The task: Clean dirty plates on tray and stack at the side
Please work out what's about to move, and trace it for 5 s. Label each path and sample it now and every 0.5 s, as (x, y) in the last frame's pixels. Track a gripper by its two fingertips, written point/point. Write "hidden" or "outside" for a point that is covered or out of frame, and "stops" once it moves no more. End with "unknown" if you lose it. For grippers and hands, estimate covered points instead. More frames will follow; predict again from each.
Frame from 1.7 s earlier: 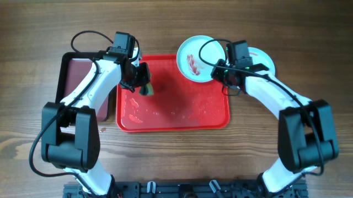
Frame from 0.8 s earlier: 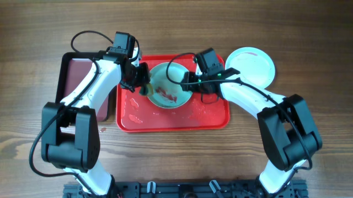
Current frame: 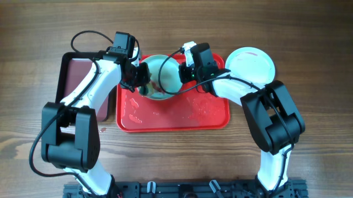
light blue plate with red smear: (161, 77) (162, 83) (163, 86) (162, 87) (162, 88) (162, 88) (162, 87) (161, 87) (160, 88) (158, 84) (159, 80)
green and yellow sponge: (146, 88) (146, 88) (146, 88) (145, 89) (147, 90) (153, 92) (166, 92) (160, 90) (159, 98) (156, 96) (156, 86)
robot's left gripper: (146, 82)/(146, 82) (146, 82)/(146, 82) (146, 82)/(146, 82) (146, 81)/(146, 81) (147, 85)/(147, 85) (165, 90)/(165, 90) (179, 89)/(179, 89) (148, 76)/(148, 76) (168, 104)/(168, 104) (149, 99)/(149, 99) (144, 77)/(144, 77)
robot's right gripper: (180, 68)/(180, 68) (182, 92)/(183, 93) (176, 83)/(194, 82) (184, 83)/(184, 83) (184, 85)/(184, 85) (185, 84)/(185, 84) (184, 85)/(184, 85) (183, 84)/(183, 84) (182, 85)/(182, 85) (180, 86)/(180, 86) (182, 85)/(182, 85)

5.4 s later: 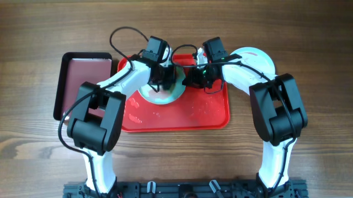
light blue plate with red smear: (161, 83) (158, 86) (159, 92) (161, 92) (168, 83) (187, 78) (189, 74) (192, 69) (223, 60) (245, 59) (247, 65)
green and yellow sponge: (170, 81) (161, 81) (157, 90) (156, 89) (147, 73) (136, 83) (140, 85) (143, 86) stops
robot's left gripper: (173, 80)/(173, 80) (174, 74)/(174, 74) (146, 90)/(146, 90) (172, 93)/(172, 93) (141, 58)/(141, 58) (136, 82)/(136, 82) (146, 82)/(146, 82) stops
robot's right gripper: (183, 84)/(184, 84) (184, 82)/(184, 82) (179, 86)/(179, 86) (181, 85)/(181, 85) (185, 87)/(185, 87) (212, 76)/(213, 76) (210, 71)/(210, 71) (210, 71)/(210, 71) (230, 67)/(230, 67) (282, 71)/(282, 71) (262, 78)/(270, 83)

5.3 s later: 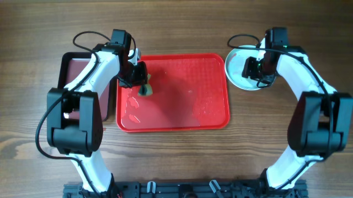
light blue plate with red smear: (248, 68) (252, 78) (254, 83) stops
light blue plate: (249, 68) (252, 78) hidden hidden hidden hidden hidden hidden hidden hidden hidden
green and yellow sponge: (145, 87) (145, 87) (133, 86) (93, 88) (77, 94) (74, 93) (73, 92) (73, 92) (73, 92) hidden (73, 92)
robot's left gripper: (145, 83)/(145, 83) (145, 83)/(145, 83) (143, 85)/(143, 85) (80, 80)/(80, 80) (70, 85)/(95, 72) (81, 70)/(112, 59) (81, 70)/(112, 59) (81, 70)/(112, 59) (81, 70)/(112, 59) (85, 93)/(111, 85) (92, 107)/(119, 104)
robot's right gripper: (244, 75)/(255, 79) (246, 94)/(257, 98) (247, 77)/(264, 83) (195, 69)/(217, 67) (197, 68)/(221, 66) (230, 75)/(262, 62) (247, 80)/(280, 75) (239, 105)/(266, 99) stops

